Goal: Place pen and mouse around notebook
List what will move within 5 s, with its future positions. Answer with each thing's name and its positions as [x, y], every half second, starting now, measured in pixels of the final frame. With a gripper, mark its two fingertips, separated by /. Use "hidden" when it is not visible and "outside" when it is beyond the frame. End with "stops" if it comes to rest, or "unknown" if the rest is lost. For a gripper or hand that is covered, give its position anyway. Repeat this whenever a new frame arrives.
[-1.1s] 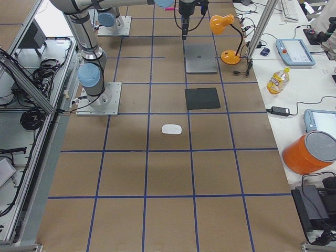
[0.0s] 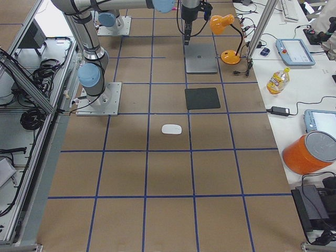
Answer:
white computer mouse: [172, 129] [172, 129] [172, 129] [172, 129] [172, 129] [172, 129] [172, 129] [182, 117] [194, 102] [204, 90] [204, 93]
right gripper: [186, 45]/[186, 41] [188, 72]/[188, 67] [184, 99]/[185, 94] [178, 122]/[178, 116] [174, 129]/[175, 122] [171, 137]/[171, 129] [171, 136]/[172, 127] [182, 122]/[182, 114] [194, 108]/[194, 99] [205, 94]/[204, 86] [205, 98]/[204, 90]

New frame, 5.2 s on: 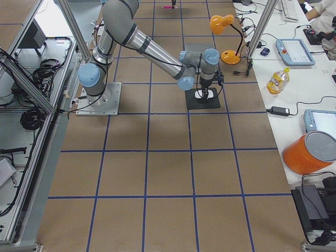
pink pen: [170, 7] [174, 9] [176, 16] [178, 27] [178, 36] [176, 44] [175, 52] [175, 56] stops
left gripper: [173, 8]/[173, 6] [178, 10]/[177, 8] [180, 16]/[178, 15] [180, 26]/[178, 25] [180, 35]/[177, 34] [179, 42]/[176, 41] [177, 49]/[175, 49] [180, 52]/[173, 52] [185, 44]/[178, 44] [190, 34]/[183, 34] outside
right gripper: [205, 99]/[204, 91] [204, 101]/[204, 92] [201, 87]/[200, 79] [195, 63]/[195, 58] [191, 47]/[191, 43] [189, 42]/[189, 39] [187, 38]/[187, 34] stops

